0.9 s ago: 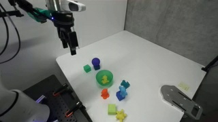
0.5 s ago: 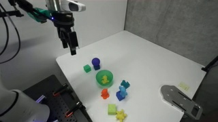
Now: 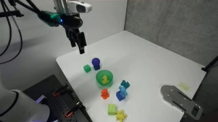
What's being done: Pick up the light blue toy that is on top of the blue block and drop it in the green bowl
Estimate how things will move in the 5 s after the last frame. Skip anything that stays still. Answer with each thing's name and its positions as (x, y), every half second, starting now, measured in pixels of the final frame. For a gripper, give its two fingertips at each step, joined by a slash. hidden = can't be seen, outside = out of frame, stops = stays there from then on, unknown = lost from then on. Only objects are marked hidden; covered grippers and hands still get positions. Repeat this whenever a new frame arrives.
light blue toy: (123, 91) (123, 91) (123, 91) (123, 91) (123, 91) (123, 91) (123, 91) (123, 91) (123, 90) (120, 82) (112, 71)
gripper: (82, 54)/(74, 48) (94, 62)/(87, 54) (109, 76)/(103, 66) (115, 85)/(111, 75) (119, 86)/(115, 76) (123, 87)/(118, 78) (122, 91)/(118, 82) (124, 95)/(119, 86) (123, 93)/(121, 88) (119, 81)/(117, 79) (111, 70)/(108, 67)

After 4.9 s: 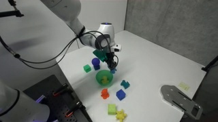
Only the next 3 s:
light blue toy: (113, 70) (103, 76) (103, 79) (104, 80) stops
gripper: (112, 70)/(110, 68) (106, 68)/(101, 64) (106, 61)/(99, 56) (106, 53)/(99, 49) (106, 46)/(98, 41) (99, 42)/(92, 36) (90, 35)/(82, 28)

